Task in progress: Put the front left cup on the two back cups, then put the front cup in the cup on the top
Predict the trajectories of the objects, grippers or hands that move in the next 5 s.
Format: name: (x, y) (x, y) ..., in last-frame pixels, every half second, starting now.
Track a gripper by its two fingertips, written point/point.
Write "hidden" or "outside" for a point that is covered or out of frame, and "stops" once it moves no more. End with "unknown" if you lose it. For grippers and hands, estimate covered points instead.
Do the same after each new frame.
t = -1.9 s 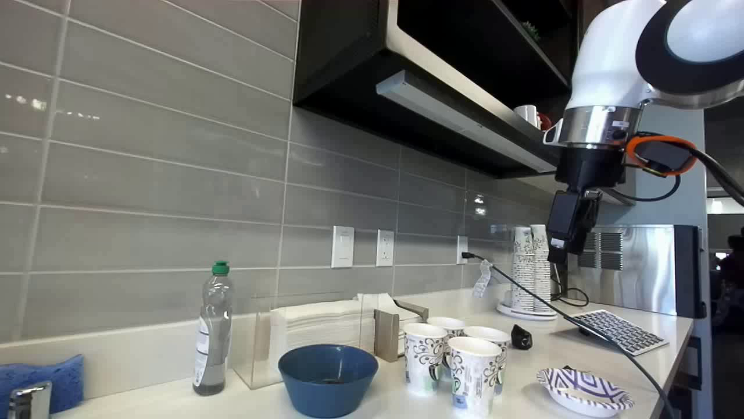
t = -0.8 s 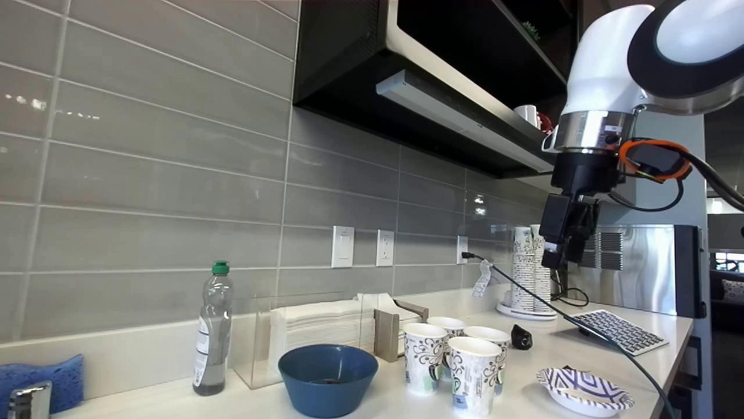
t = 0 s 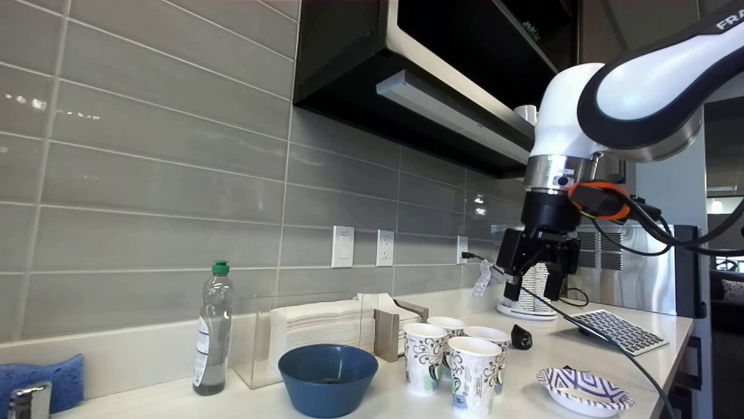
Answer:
white patterned paper cup: (473, 377) (473, 377) (473, 377) (473, 377) (475, 378) (476, 377) (474, 366) (474, 343) (473, 320) (468, 307) (461, 296)
gripper: (549, 299)/(512, 299) (540, 324)/(499, 324) (534, 335)/(491, 333) (525, 348)/(485, 346) (510, 365)/(493, 363) (499, 362)/(497, 362) (492, 349)/(490, 349) (490, 310)/(488, 310) (492, 295)/(491, 295) (489, 277)/(488, 277) (486, 262)/(485, 262)

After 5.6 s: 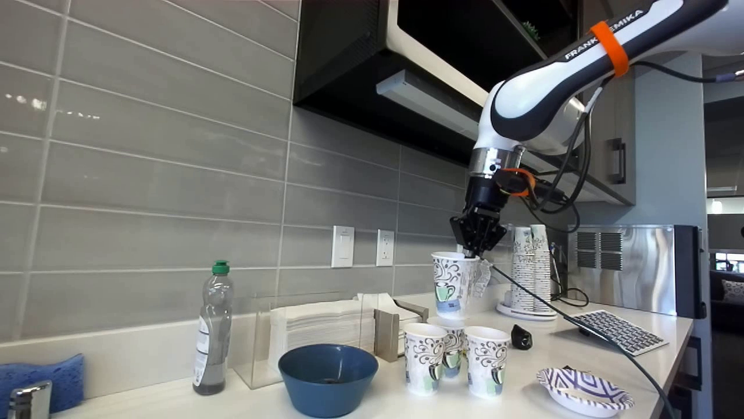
white patterned paper cup: (453, 284) (444, 287) (441, 293) (441, 297) stops
gripper: (471, 269)/(470, 269) (462, 273)/(460, 273) (458, 278)/(457, 278) (458, 283)/(457, 283) (461, 284)/(455, 284) (469, 278)/(446, 277) (483, 262)/(451, 258) (505, 265)/(470, 260) (510, 272)/(474, 268) (529, 305)/(491, 300) (519, 328)/(482, 320)

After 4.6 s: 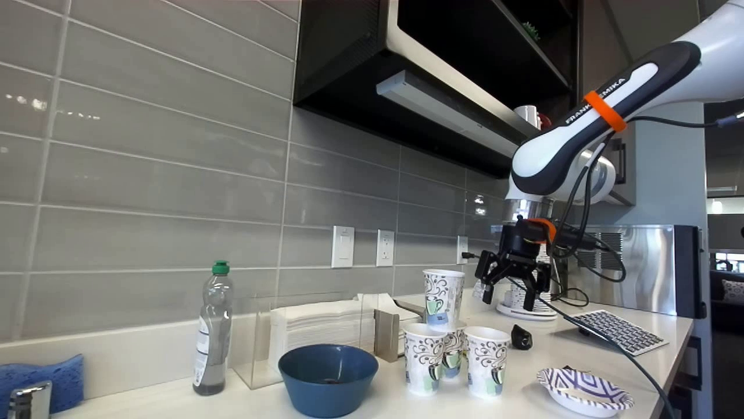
white patterned paper cup: (486, 362) (486, 362) (486, 362) (489, 357) (511, 335) (527, 294) (512, 249) (503, 239) (497, 233) (479, 225) (461, 228)
gripper: (527, 310)/(490, 304) (518, 331)/(481, 323) (510, 345)/(485, 338) (507, 343)/(502, 341) (530, 320)/(529, 320) (549, 279)/(548, 279) (532, 232)/(531, 232) (520, 222)/(519, 222) (516, 216)/(515, 216) (498, 209)/(497, 209) (476, 212)/(476, 212)

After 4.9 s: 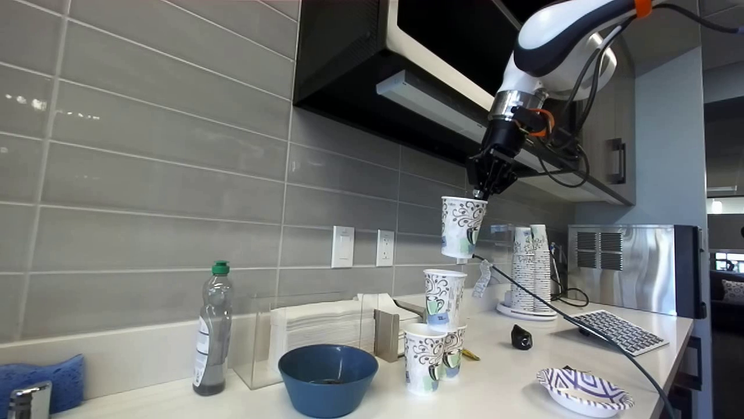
white patterned paper cup: (462, 227) (455, 234) (452, 240) (451, 251) (447, 271) (445, 290) stops
gripper: (479, 211)/(478, 211) (467, 218)/(467, 218) (467, 223)/(466, 222) (467, 226)/(466, 226) (465, 229)/(463, 228) (471, 230)/(456, 227) (472, 227)/(452, 222) (478, 241)/(451, 235) (481, 257)/(452, 251) (483, 271)/(452, 265) (478, 277)/(448, 270)

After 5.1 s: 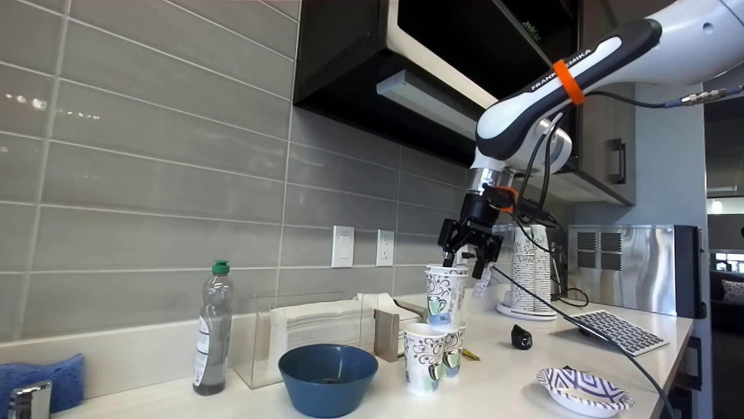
white patterned paper cup: (445, 300) (443, 299) (441, 298) (434, 286) (422, 293) (424, 316) (424, 353) stops
white patterned paper cup: (445, 293) (443, 292) (442, 291) (435, 280) (423, 286) (425, 309) (423, 347) stops
gripper: (477, 279)/(448, 272) (467, 284)/(455, 282) (459, 283)/(458, 283) (452, 270)/(450, 270) (441, 278)/(440, 278) (443, 290)/(441, 290) (452, 288)/(437, 285) (480, 291)/(450, 287) (481, 311)/(450, 309) (483, 323)/(461, 323) (485, 324)/(459, 323)

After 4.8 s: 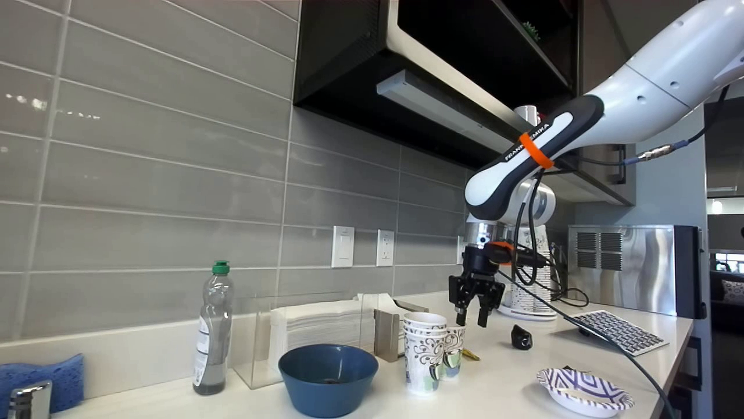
white patterned paper cup: (444, 347) (444, 347) (449, 350) (454, 338) (462, 304) (455, 271) (435, 268) (432, 287) (427, 328) (425, 340) (425, 341)
gripper: (482, 326)/(463, 326) (482, 325)/(461, 324) (471, 332)/(466, 331) (469, 325)/(468, 325) (483, 288)/(482, 288) (472, 253)/(471, 253) (453, 251)/(452, 251) (450, 267)/(449, 267) (449, 274)/(446, 273) (458, 274)/(440, 269) (463, 271)/(435, 263)

